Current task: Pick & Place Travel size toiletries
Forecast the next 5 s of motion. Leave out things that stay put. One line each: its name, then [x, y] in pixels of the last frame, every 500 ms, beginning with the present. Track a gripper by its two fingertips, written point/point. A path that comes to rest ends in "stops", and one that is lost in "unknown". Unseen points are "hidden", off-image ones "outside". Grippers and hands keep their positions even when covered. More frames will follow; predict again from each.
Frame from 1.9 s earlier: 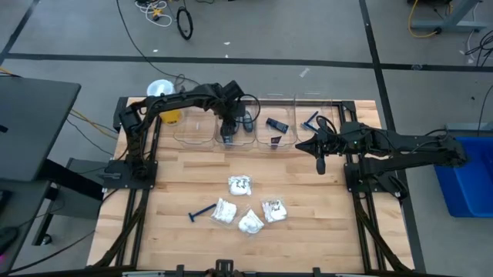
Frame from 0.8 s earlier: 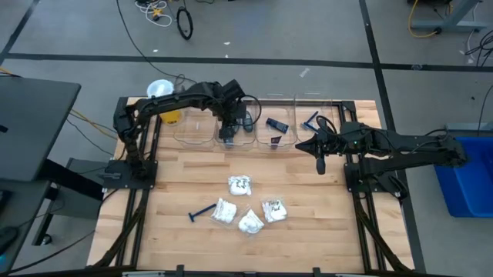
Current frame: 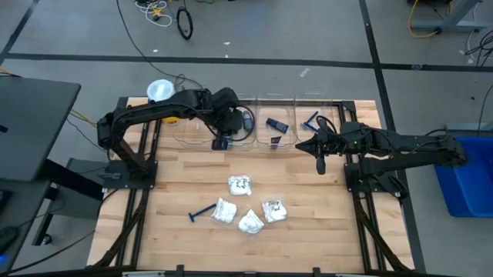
robot's left gripper: [236, 133]/[236, 133] [239, 156]/[239, 156] [236, 169]/[236, 169] [227, 192]/[227, 192] [220, 199]/[220, 199] [213, 202]/[213, 202] [203, 209]/[203, 210] [200, 213]/[200, 214] [203, 209]/[204, 215] [203, 204]/[206, 217] [200, 203]/[203, 215]

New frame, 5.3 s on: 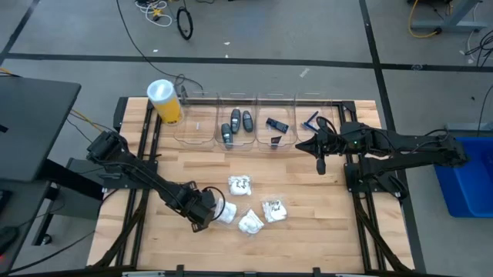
blue disposable razor: hidden hidden hidden hidden hidden hidden hidden hidden [208, 209] [204, 206] [205, 197]
robot's left gripper: [200, 203]/[203, 215] [201, 203]/[204, 216] [202, 207]/[206, 219] [201, 206]/[205, 218] [200, 211]/[202, 218] [200, 214]/[201, 218] [200, 215]/[201, 218] [195, 211]/[195, 213] [200, 212]/[201, 214] [200, 209]/[200, 211] [196, 196]/[197, 198]

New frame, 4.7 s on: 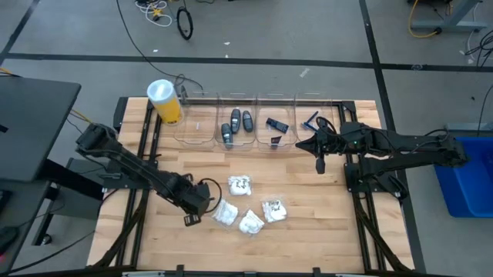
blue disposable razor: [202, 204] [206, 192] [227, 171] [239, 157] [250, 143] [252, 125] [255, 123] [261, 129] [261, 131] stops
robot's left gripper: [197, 202]/[197, 205] [202, 191]/[203, 193] [225, 172]/[226, 174] [244, 156]/[244, 158] [249, 144]/[250, 146] [252, 125]/[252, 127] [254, 123]/[255, 125] [261, 129]/[261, 131] stops
robot's right gripper: [296, 145]/[296, 145] [296, 145]/[296, 145] [296, 145]/[296, 145] [296, 145]/[296, 145] [295, 144]/[295, 143] [293, 138]/[293, 137] [294, 132]/[294, 131] [295, 130]/[296, 122] [286, 132]/[287, 118] [278, 136]/[277, 122] [263, 133]/[263, 118]

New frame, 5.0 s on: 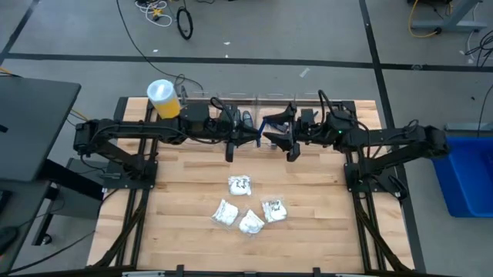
blue disposable razor: [261, 133] [261, 133] [261, 134] [261, 134] [261, 134] [261, 134] [261, 134] [263, 135] [271, 134] [280, 133] [295, 128]
robot's left gripper: [261, 133]/[261, 135] [261, 134]/[261, 136] [261, 134]/[261, 136] [261, 134]/[261, 136] [261, 133]/[261, 137] [261, 129]/[261, 137] [261, 128]/[261, 139] [261, 131]/[260, 142] [259, 131]/[258, 142] [257, 133]/[257, 138] [249, 128]/[249, 128]
robot's right gripper: [263, 133]/[263, 118] [258, 134]/[257, 122] [257, 131]/[257, 126] [257, 130]/[257, 127] [257, 130]/[257, 127] [257, 130]/[257, 127] [257, 130]/[257, 127] [258, 130]/[258, 127] [267, 130]/[267, 127] [275, 129]/[275, 126] [293, 122]/[293, 120]

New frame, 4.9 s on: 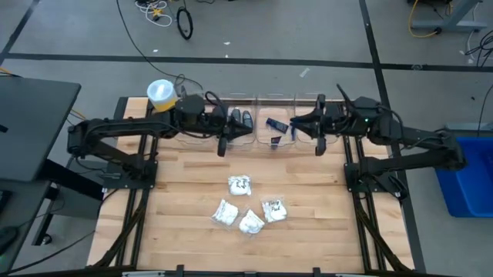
blue disposable razor: [293, 129] [303, 125] [305, 121] [310, 114] [313, 109] [310, 113] [309, 121] [307, 125] [305, 126] [302, 126] [300, 126]
robot's left gripper: [252, 130]/[252, 131] [246, 121]/[246, 122] [242, 120]/[243, 121] [242, 122]/[242, 122] [242, 121]/[242, 121] [240, 117]/[240, 117] stops
robot's right gripper: [289, 123]/[290, 120] [298, 119]/[299, 117] [300, 114]/[300, 112] [306, 107]/[307, 106] [309, 102]/[311, 101] [308, 106]/[309, 104] [307, 121]/[309, 120] [308, 125]/[309, 124] [306, 127]/[310, 124] [305, 128]/[311, 123] [304, 121]/[308, 117]

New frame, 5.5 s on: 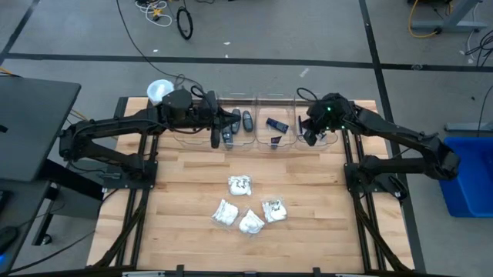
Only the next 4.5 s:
robot's left gripper: [241, 118]/[241, 118] [241, 136]/[241, 136] [238, 160]/[238, 160] [232, 176]/[232, 176] [223, 184]/[223, 184] [217, 185]/[217, 186] [217, 184]/[217, 184] [220, 182]/[220, 183] [221, 180]/[221, 181] [227, 177]/[227, 178]
robot's right gripper: [300, 126]/[301, 124] [291, 141]/[291, 140] [286, 153]/[286, 152] [286, 162]/[286, 162] [286, 170]/[286, 169] stops

